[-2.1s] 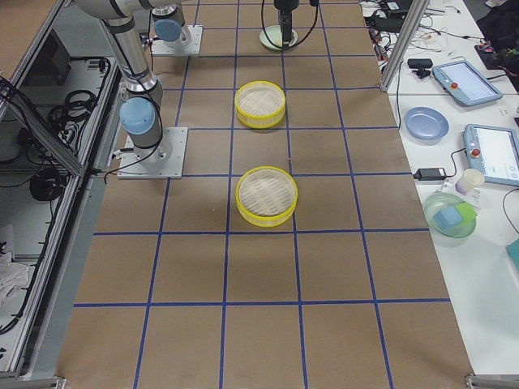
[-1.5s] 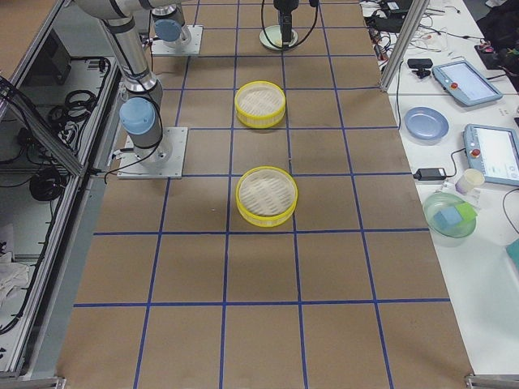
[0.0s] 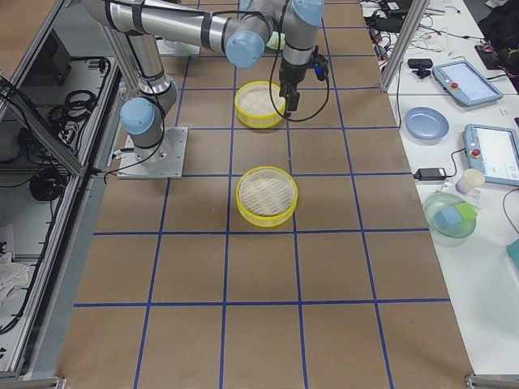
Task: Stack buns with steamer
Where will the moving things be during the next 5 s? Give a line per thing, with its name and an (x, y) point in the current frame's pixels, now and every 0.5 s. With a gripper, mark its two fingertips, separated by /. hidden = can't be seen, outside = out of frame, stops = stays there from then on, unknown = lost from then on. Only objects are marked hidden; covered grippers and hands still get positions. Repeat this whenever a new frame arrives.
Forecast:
yellow steamer basket: (267, 196) (267, 196) (267, 196) (267, 196) (267, 194) (266, 187) (265, 180) (264, 161) (264, 143) (263, 125) (264, 121)
white bun: hidden (280, 42) (280, 42) (280, 42) (281, 40) (283, 34) (285, 29) hidden hidden hidden hidden
right gripper: (287, 109)/(289, 117) (291, 162)/(294, 169) (285, 196)/(293, 205) (282, 210)/(289, 218) (280, 214)/(286, 220) (280, 208)/(284, 213) (280, 201)/(283, 204) (278, 181)/(280, 184) (275, 162)/(278, 165) (272, 143)/(275, 145) (272, 139)/(275, 141)
left gripper: outside (277, 23)/(285, 30) (275, 30)/(285, 39) (275, 35)/(284, 44) (277, 36)/(284, 43) (281, 30)/(285, 36) (283, 27)/(287, 31) (278, 38)/(281, 42) (272, 49)/(276, 53) (267, 60)/(271, 64) (265, 65)/(270, 69)

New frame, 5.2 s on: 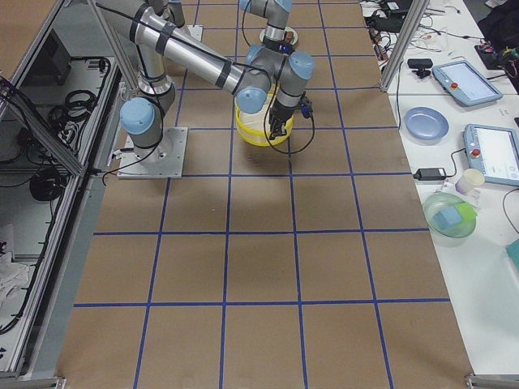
yellow steamer basket: (264, 120) (264, 116) (264, 113) (264, 106) (264, 95) stops
right gripper: (272, 137)/(275, 139) (272, 133)/(275, 136) (272, 129)/(275, 132) (272, 121)/(274, 124) (270, 108)/(272, 111) (269, 107)/(272, 110) (269, 108)/(272, 111) (269, 108)/(271, 111) (269, 108)/(271, 111) (273, 98)/(276, 102) (281, 81)/(284, 86)
left gripper: (264, 67)/(269, 71) (270, 60)/(276, 64) (275, 52)/(282, 57) (282, 37)/(289, 41) (291, 14)/(295, 17) (293, 18)/(295, 21) (292, 25)/(294, 30) (291, 28)/(294, 33) (290, 31)/(294, 36) stops

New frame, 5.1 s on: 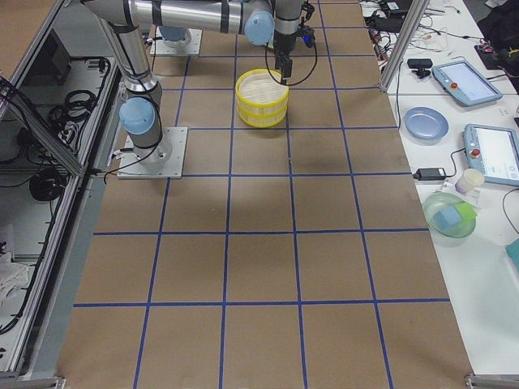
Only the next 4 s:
brown bun: hidden (294, 23) (289, 31) (281, 44) (273, 57) (264, 72) (259, 82) stops
right gripper: (281, 79)/(285, 84) (282, 56)/(283, 61) (282, 46)/(283, 51) stops
left gripper: (288, 34)/(291, 38) (291, 25)/(295, 29) (288, 30)/(291, 33) (279, 43)/(283, 46) (271, 56)/(274, 60) (264, 60)/(270, 65) (259, 62)/(268, 66) outside outside

